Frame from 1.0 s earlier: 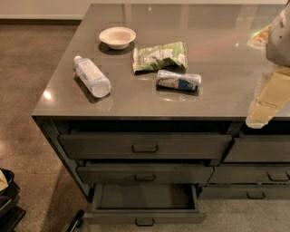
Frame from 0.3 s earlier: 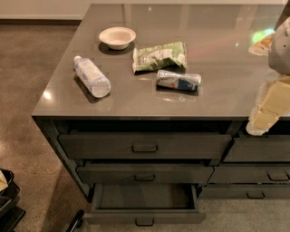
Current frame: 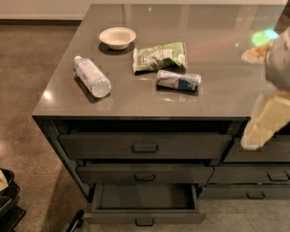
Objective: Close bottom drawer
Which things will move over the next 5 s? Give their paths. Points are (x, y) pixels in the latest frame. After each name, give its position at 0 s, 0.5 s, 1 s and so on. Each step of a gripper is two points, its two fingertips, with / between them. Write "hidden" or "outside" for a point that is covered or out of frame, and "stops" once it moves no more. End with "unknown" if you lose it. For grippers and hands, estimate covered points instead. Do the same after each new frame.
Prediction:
robot gripper with tan fingers: (243, 57)/(248, 146) (205, 101)/(208, 187) (186, 149)/(183, 216) (176, 183)/(172, 229) (173, 193)/(171, 220) (171, 203)/(171, 212) (174, 208)/(174, 211) (178, 213)/(179, 216) (178, 221)/(179, 225) stops

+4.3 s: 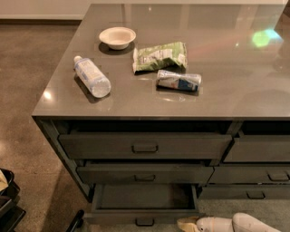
dark gray drawer with black handle: (145, 204) (145, 203) (145, 202) (145, 200) (145, 196) (145, 193) stops
robot gripper with tan fingers: (178, 221)/(179, 224) (178, 220)/(178, 223) (177, 219)/(178, 223) (177, 215)/(177, 218) (175, 204)/(176, 208) (173, 197)/(174, 200) (172, 193)/(172, 197) (176, 197)/(176, 200) (187, 208)/(186, 212) (184, 211)/(183, 215) (184, 210)/(179, 215)

